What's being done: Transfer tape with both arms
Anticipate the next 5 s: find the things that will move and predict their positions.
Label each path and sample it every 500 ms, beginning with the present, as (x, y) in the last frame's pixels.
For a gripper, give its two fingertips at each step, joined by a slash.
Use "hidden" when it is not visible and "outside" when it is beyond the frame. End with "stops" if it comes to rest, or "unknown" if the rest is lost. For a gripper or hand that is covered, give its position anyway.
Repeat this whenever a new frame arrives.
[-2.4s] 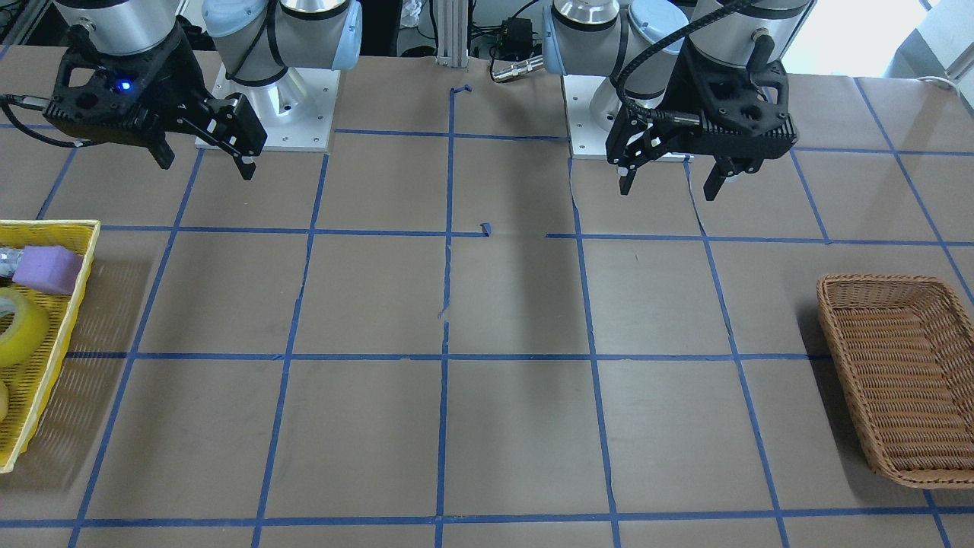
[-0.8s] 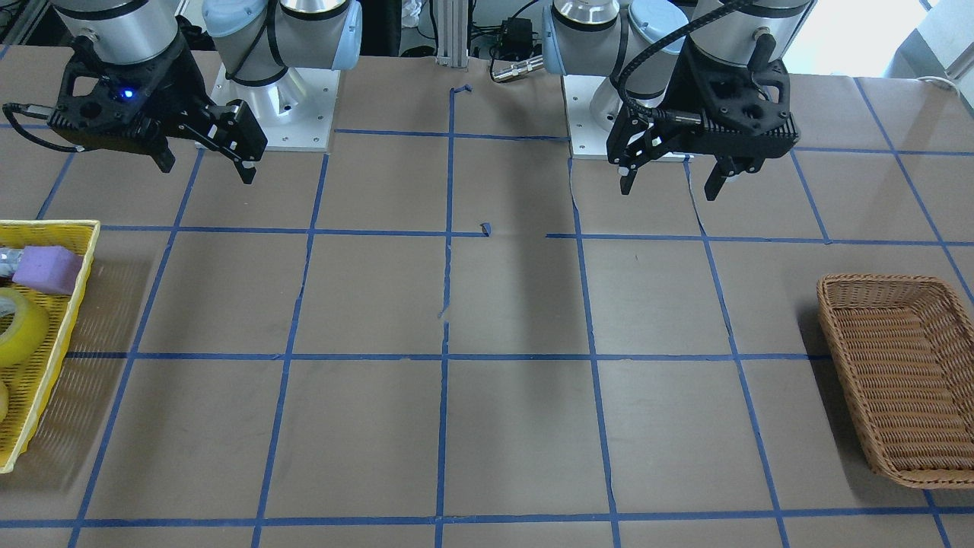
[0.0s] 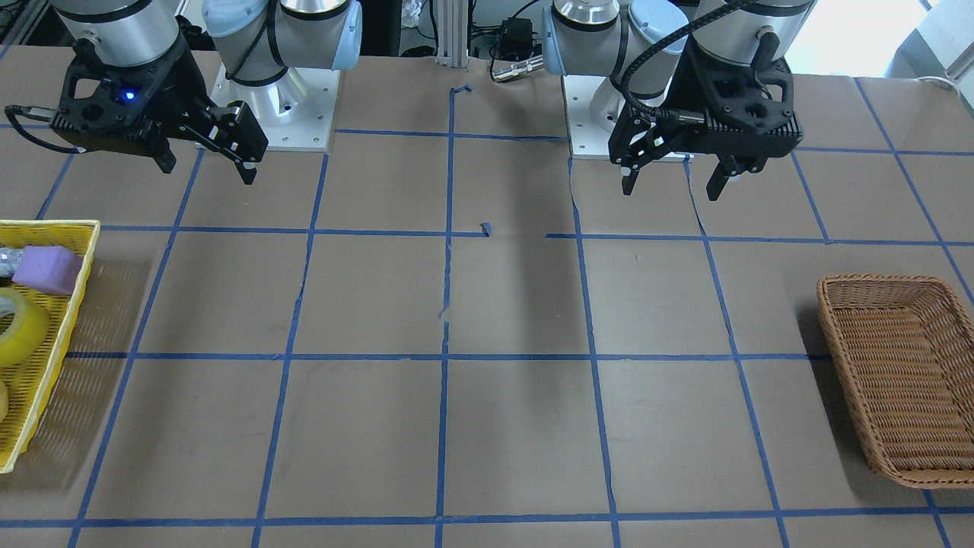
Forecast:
yellow tape roll: (12, 326) (12, 326) (12, 326) (12, 326) (12, 326) (11, 326) (9, 326) hidden hidden hidden (287, 359)
robot's right gripper: (249, 178)/(175, 168) (246, 179)/(172, 168) (123, 210)/(51, 181) (2, 272)/outside (2, 336)/outside (39, 346)/outside (37, 341)/(3, 317) (7, 334)/outside (0, 327)/outside (171, 340)/(156, 335) (339, 351)/(325, 349)

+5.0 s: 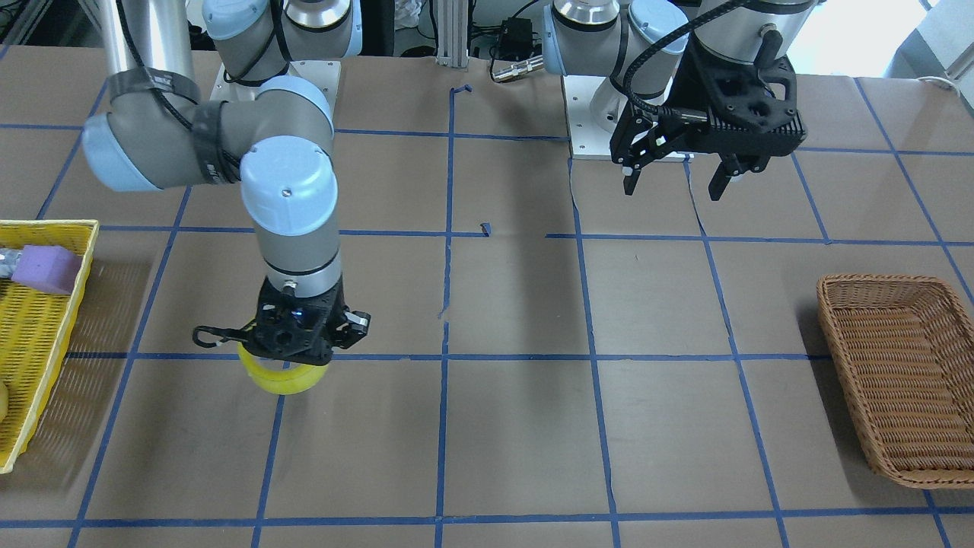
yellow tape roll: (285, 359) (370, 348) (429, 342) (437, 344) stops
robot's left gripper: (708, 196)/(631, 191) (708, 196)/(631, 192) (708, 196)/(631, 191) (710, 196)/(632, 191) (712, 196)/(634, 192) (708, 205)/(630, 200) (680, 250)/(606, 246) (570, 293)/(504, 284) (517, 315)/(459, 304) (505, 334)/(449, 324) (498, 336)/(444, 326)
robot's right gripper: (336, 352)/(321, 349) (428, 343)/(415, 342) (469, 336)/(456, 335) (497, 336)/(462, 333) (431, 325)/(371, 314) (274, 329)/(202, 310) (236, 250)/(162, 232) (259, 202)/(183, 192) (267, 197)/(191, 195) (268, 192)/(190, 191) (263, 199)/(184, 198)

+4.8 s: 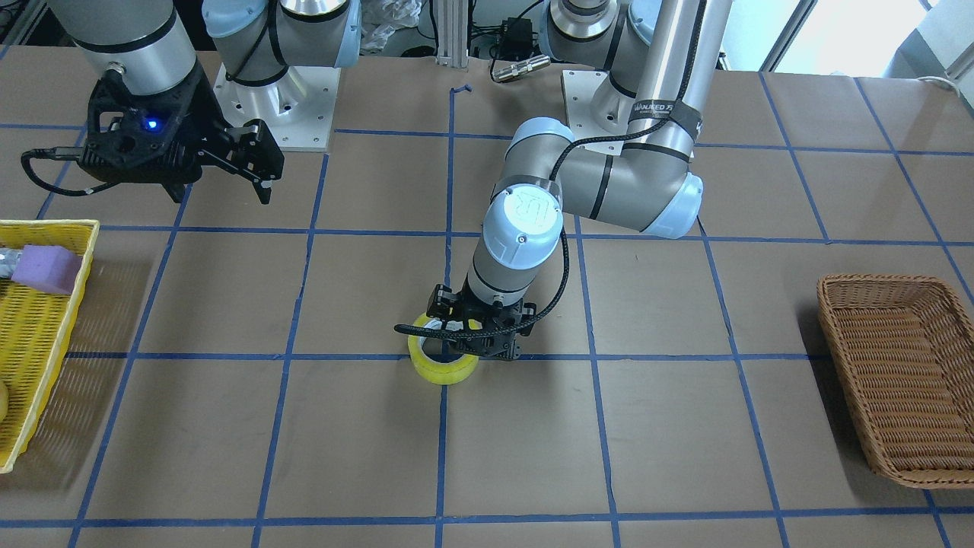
yellow tape roll: (444, 346) (442, 346) (447, 347) (563, 350) (679, 353) (806, 353) (911, 356) (909, 370) (907, 384) (906, 393) (906, 393)
robot's left gripper: (499, 335)/(445, 325) (495, 346)/(444, 336) (474, 352)/(461, 350) (528, 362)/(515, 360) (702, 363)/(688, 360) (873, 363)/(858, 358) outside/(960, 378) (969, 406)/(954, 400) (962, 407)/(934, 395) outside/(938, 373) (915, 348)/(839, 329)
robot's right gripper: (264, 198)/(185, 196) (263, 199)/(184, 198) (263, 199)/(183, 198) (263, 200)/(183, 199) (261, 207)/(180, 206) (261, 204)/(180, 203) (260, 204)/(180, 203) (255, 206)/(174, 203) (240, 208)/(158, 201) stops

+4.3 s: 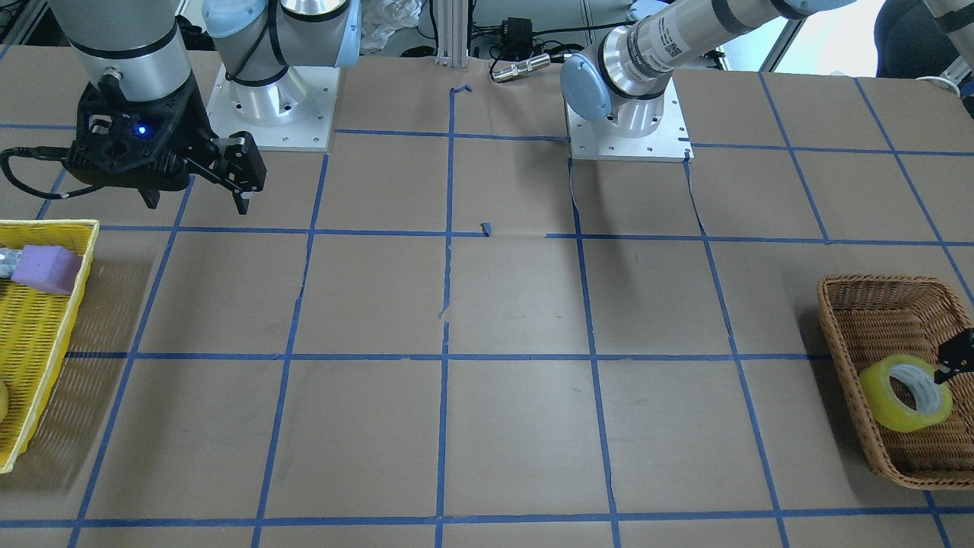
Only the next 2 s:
robot's left gripper: outside/(937, 383) (968, 382)/(894, 357) (822, 302)/(744, 294) (702, 234)/(627, 235) (692, 215)/(618, 215)

